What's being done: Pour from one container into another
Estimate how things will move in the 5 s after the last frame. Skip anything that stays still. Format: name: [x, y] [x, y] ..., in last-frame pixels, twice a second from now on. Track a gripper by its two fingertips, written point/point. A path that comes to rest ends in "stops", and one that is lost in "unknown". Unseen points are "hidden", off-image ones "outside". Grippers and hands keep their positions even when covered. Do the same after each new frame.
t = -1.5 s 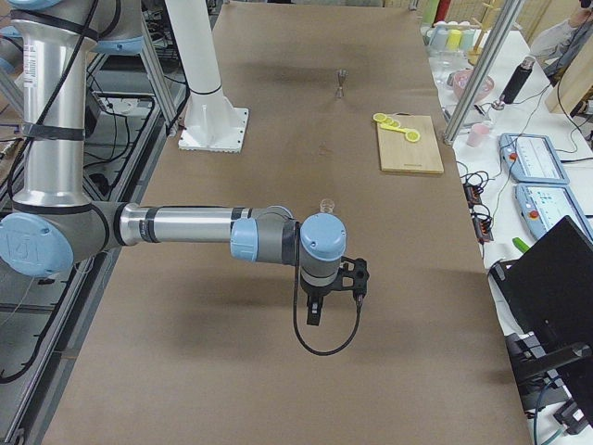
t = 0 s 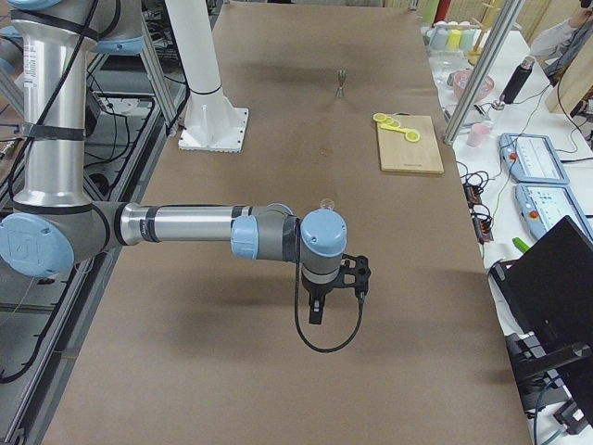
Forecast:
robot's left gripper: outside outside outside outside outside outside/[327, 2] [333, 4]/[336, 11] [336, 12]/[339, 20] [332, 23]/[335, 30] [325, 36]/[327, 44] [318, 51]/[320, 59]
robot's right gripper: [318, 283]/[316, 317] [321, 271]/[320, 305] [326, 268]/[329, 301] [328, 264]/[336, 296] [325, 261]/[340, 290] [333, 251]/[353, 277] [349, 238]/[372, 261] [351, 218]/[376, 239] [347, 211]/[373, 229] [346, 204]/[368, 225] [324, 209]/[346, 229]

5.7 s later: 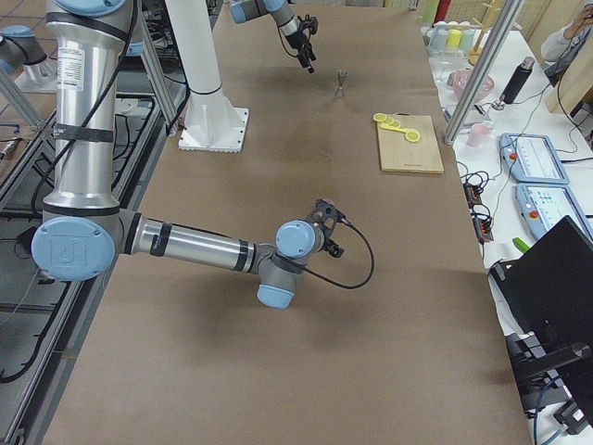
robot's left gripper: [315, 62]/[313, 73] [319, 62]/[318, 75] [321, 66]/[325, 77] [324, 70]/[328, 82] [328, 76]/[332, 87] [334, 76]/[338, 88] [337, 76]/[341, 87] [338, 78]/[343, 89] [339, 80]/[343, 90] stops
robot's right gripper: [313, 230]/[336, 246] [319, 222]/[343, 234] [321, 222]/[344, 234] [317, 217]/[342, 227] [316, 214]/[341, 222] [311, 217]/[336, 227] [310, 217]/[335, 226] [311, 214]/[335, 223] [314, 215]/[338, 221] stops

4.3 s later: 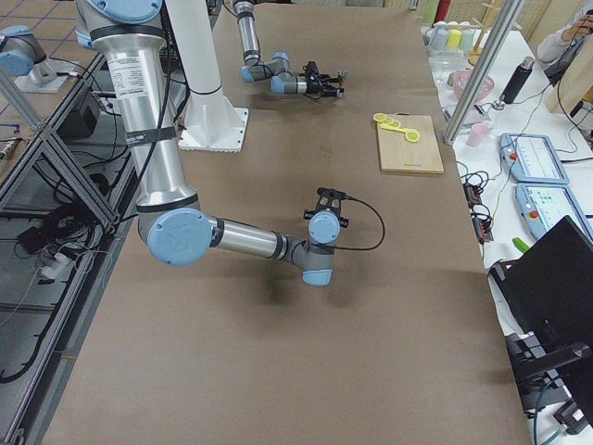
metal jigger: [341, 83] [341, 83] [341, 83] [343, 81] [346, 76] [346, 78] [343, 86] [341, 94] [337, 100] [334, 105] [331, 108]
robot's left gripper: [339, 82]/[343, 91] [340, 82]/[344, 90] [342, 83]/[345, 88] [346, 81]/[347, 83] [351, 72]/[352, 75] [350, 79]/[350, 82] [346, 90]/[345, 93] [344, 98]/[342, 101] [344, 100]/[342, 102] [340, 109]/[337, 112] [333, 112]/[329, 114]

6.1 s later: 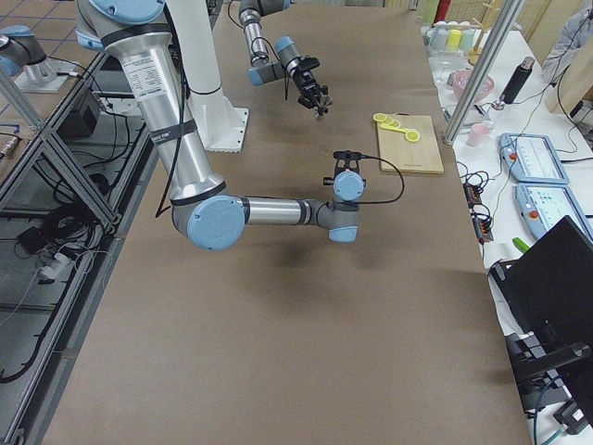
small clear glass cup: hidden hidden hidden [339, 133] [329, 130] [325, 124] [324, 116] [324, 107] [319, 106] [314, 104] [312, 104]
metal jigger: [322, 108] [319, 108] [315, 107] [312, 106] hidden hidden hidden hidden hidden [310, 106] [310, 106]
robot's left gripper: [327, 114]/[323, 115] [322, 117]/[318, 119] [316, 120]/[312, 122] [315, 114]/[311, 116] stops
robot's right gripper: [337, 181]/[350, 181] [341, 163]/[354, 164] [341, 142]/[355, 144] [332, 134]/[346, 135] [323, 132]/[337, 131] [319, 127]/[332, 126] [319, 120]/[332, 120] [319, 110]/[331, 110] [316, 109]/[329, 109] [308, 108]/[321, 107] [304, 108]/[317, 107]

